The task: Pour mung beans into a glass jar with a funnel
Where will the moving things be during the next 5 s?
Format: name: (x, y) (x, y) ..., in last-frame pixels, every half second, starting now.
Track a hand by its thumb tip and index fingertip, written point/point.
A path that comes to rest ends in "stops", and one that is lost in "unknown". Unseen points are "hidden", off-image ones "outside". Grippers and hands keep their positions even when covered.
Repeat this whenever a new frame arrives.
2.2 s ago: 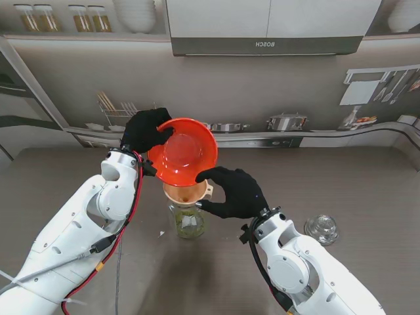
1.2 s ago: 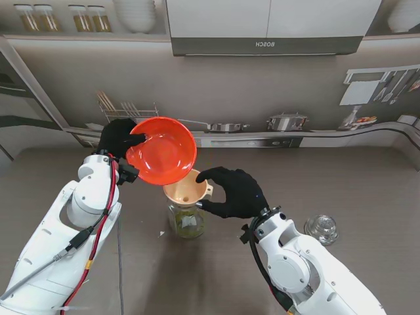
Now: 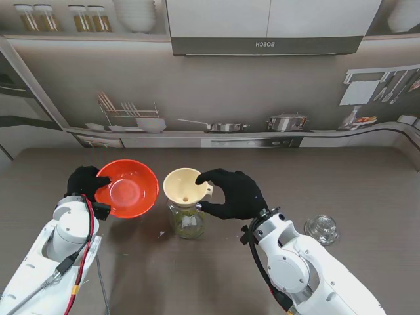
red plastic bowl: (126, 188) (132, 203) (135, 209) stops
left hand: (110, 180)/(102, 171) (117, 195)/(110, 186) (121, 200)/(114, 192) (121, 204)/(115, 195) (121, 206)/(114, 197) (123, 199)/(112, 193) (123, 183)/(114, 173) (128, 163)/(120, 151) (139, 170)/(131, 153) (149, 176)/(142, 155) (151, 178)/(144, 156)
right hand: (197, 206)/(196, 182) (197, 205)/(197, 182) (198, 205)/(198, 182) (198, 205)/(198, 182) (198, 205)/(198, 183) (198, 205)/(198, 184) (198, 206)/(198, 184) (198, 206)/(198, 184) (198, 205)/(198, 183) (197, 204)/(197, 183) (192, 191)/(194, 172)

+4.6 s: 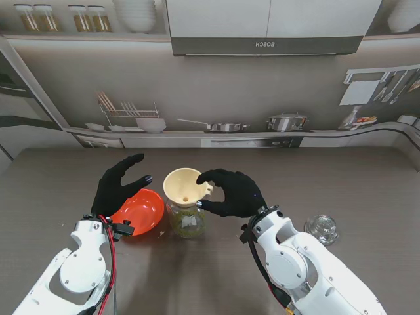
cream funnel: (186, 187) (186, 187) (186, 187) (186, 187) (186, 187) (187, 187) (187, 186) (186, 183) (184, 179) (192, 170) (213, 170)
left hand: (151, 178)/(144, 156) (151, 179)/(144, 157) (150, 179)/(144, 157) (148, 178)/(142, 156) (148, 177)/(142, 156) (147, 176)/(142, 156) (146, 175)/(141, 155) stops
right hand: (197, 203)/(197, 182) (191, 187)/(193, 168) (184, 171)/(188, 154) (187, 176)/(190, 160) (190, 181)/(190, 165) (192, 184)/(188, 167) (193, 183)/(184, 165) (191, 176)/(183, 161) (191, 170)/(182, 156) (199, 159)/(192, 145) (219, 159)/(214, 146)

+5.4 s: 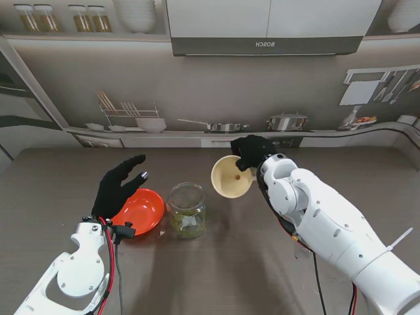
cream funnel: (232, 177) (241, 194) (243, 203) (245, 212) (248, 219) (251, 222) stops
left hand: (147, 174)/(146, 157) (148, 175)/(147, 158) (148, 175)/(147, 158) (149, 175)/(147, 158) (149, 175)/(147, 159) (148, 176)/(147, 159) (148, 176)/(147, 159) (149, 176)/(147, 160) (150, 177)/(149, 161) (154, 179)/(153, 163) (155, 180)/(154, 164)
right hand: (239, 167)/(234, 154) (247, 186)/(241, 173) (249, 195)/(242, 182) (251, 203)/(245, 192) (253, 211)/(248, 199) (252, 214)/(249, 202) (251, 213)/(249, 196) (263, 210)/(263, 188) (290, 216)/(292, 193) (313, 231)/(312, 204) (316, 235)/(313, 208)

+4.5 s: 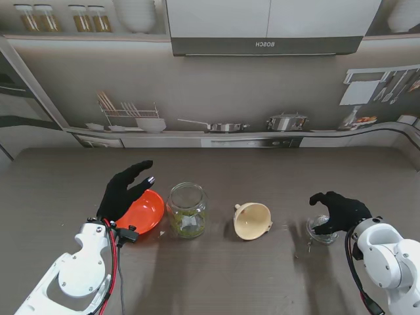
left hand: (154, 179)/(153, 163) (155, 180)/(154, 164) (157, 181)/(156, 165) (158, 182)/(157, 167) (159, 183)/(158, 168) (160, 184)/(160, 169) (161, 184)/(161, 170) stops
right hand: (313, 231)/(312, 204) (317, 235)/(313, 208) (320, 240)/(315, 211) (321, 241)/(315, 214) (320, 238)/(314, 216) (319, 236)/(313, 216) (317, 237)/(311, 218) (316, 237)/(310, 219) (315, 240)/(309, 220) stops

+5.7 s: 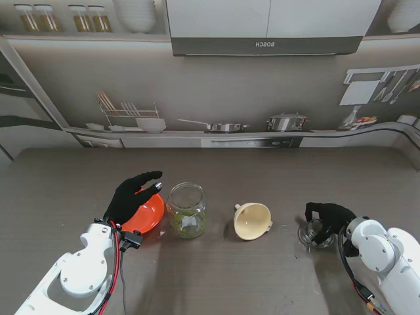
clear glass lid: (316, 234) (316, 234) (314, 234) (313, 234) (313, 235) (314, 236) (314, 234) (310, 226) (296, 208) (269, 188) (234, 175)
left hand: (161, 184)/(162, 173) (160, 184)/(161, 174) (159, 184)/(160, 174) (159, 184)/(159, 174) (159, 184)/(160, 174) (159, 184)/(160, 174) (159, 184)/(159, 175) (157, 184)/(158, 174) (154, 184)/(155, 173) (151, 183)/(152, 172) (149, 183)/(149, 172)
right hand: (313, 243)/(308, 220) (312, 243)/(308, 221) (309, 242)/(307, 221) (308, 241)/(306, 221) (307, 241)/(306, 221) (308, 244)/(307, 223) (307, 242)/(307, 221) (304, 234)/(304, 213) (290, 217)/(290, 196) (262, 197)/(262, 175) (227, 184)/(227, 161)

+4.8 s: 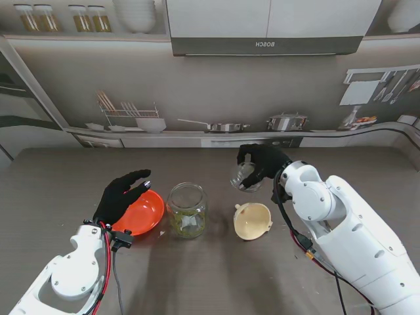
clear glass lid: (247, 177) (213, 171) (195, 176) (188, 182) (186, 188) (186, 190) stops
right hand: (241, 187)/(240, 164) (207, 180)/(207, 156) (189, 185)/(188, 162) (183, 191)/(180, 168) (181, 197)/(177, 174) (182, 200)/(176, 178) (182, 201)/(176, 180) (183, 201)/(175, 180) (185, 201)/(176, 180) stops

